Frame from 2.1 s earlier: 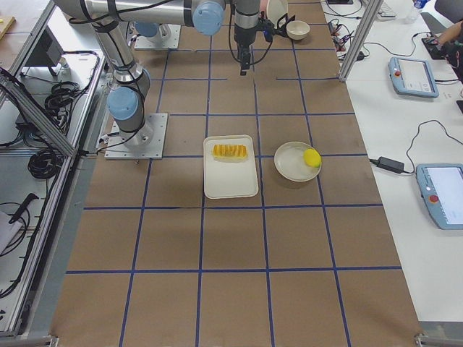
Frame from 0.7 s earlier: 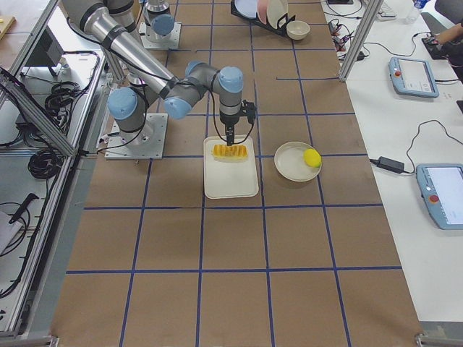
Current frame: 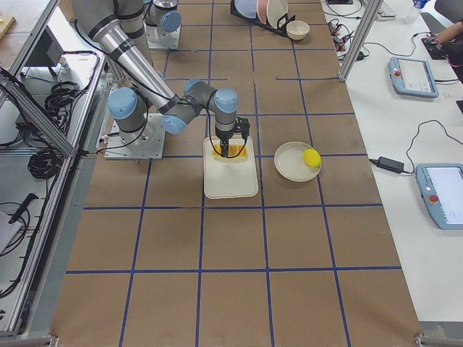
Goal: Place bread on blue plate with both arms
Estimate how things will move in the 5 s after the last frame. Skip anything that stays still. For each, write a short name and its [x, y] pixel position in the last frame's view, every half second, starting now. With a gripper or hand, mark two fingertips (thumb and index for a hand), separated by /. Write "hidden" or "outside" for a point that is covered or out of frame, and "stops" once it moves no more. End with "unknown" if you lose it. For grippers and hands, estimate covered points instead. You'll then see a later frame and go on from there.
ridged yellow bread: [229, 151] [230, 151] [230, 152] [231, 148] [230, 131] [228, 100] [228, 81] [227, 69] [227, 57] [228, 50] [229, 50]
robot's left gripper: outside outside outside [252, 1]/[250, 4] [252, 2]/[251, 3] outside outside outside outside outside [248, 1]/[248, 2]
robot's right gripper: [224, 142]/[224, 157] [226, 144]/[226, 160] [228, 148]/[228, 159] [229, 150]/[229, 152] [224, 133]/[224, 135] [224, 102]/[224, 104] [224, 70]/[224, 71] [221, 54]/[222, 55] [222, 53]/[222, 55] [226, 50]/[226, 52] [226, 51]/[226, 53]

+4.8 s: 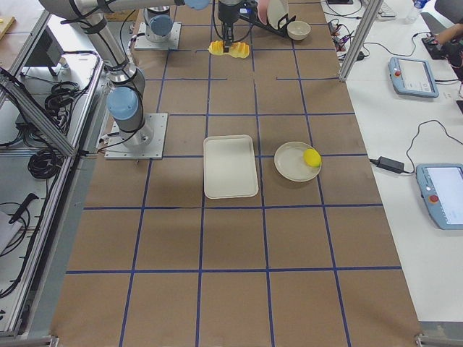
ridged yellow bread: [229, 49] [229, 50] [230, 52] [234, 55] [242, 58] [249, 61] [255, 66] [260, 70] [261, 72] stops
blue plate: hidden hidden [256, 50] [257, 68] [257, 75] stops
robot's left gripper: outside [256, 18]/[256, 19] [265, 48]/[265, 48] [264, 61]/[264, 61] [266, 48]/[265, 52] [257, 9]/[255, 18] outside outside stops
robot's right gripper: [226, 51]/[226, 52] [226, 51]/[226, 53] [226, 52]/[226, 53] [229, 55]/[229, 56] [239, 61]/[239, 62] [251, 62]/[252, 63] [260, 69]/[260, 70] [260, 73]/[260, 74] [258, 73]/[258, 74] [255, 71]/[256, 77] [255, 65]/[256, 77]

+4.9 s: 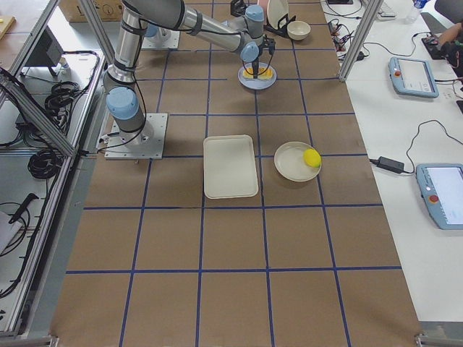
human hand: [436, 43]/[432, 42] [438, 43]/[434, 42] [440, 43]/[436, 42] [438, 40]/[434, 40] [434, 37]/[430, 36] outside outside [440, 37]/[435, 36] [438, 35]/[434, 35] [436, 33]/[432, 33] outside
robot's right gripper: [255, 66]/[256, 78] [262, 60]/[263, 72] [266, 56]/[269, 69] [254, 47]/[258, 60] [244, 42]/[247, 55] [237, 41]/[240, 55] [234, 44]/[237, 57] stops

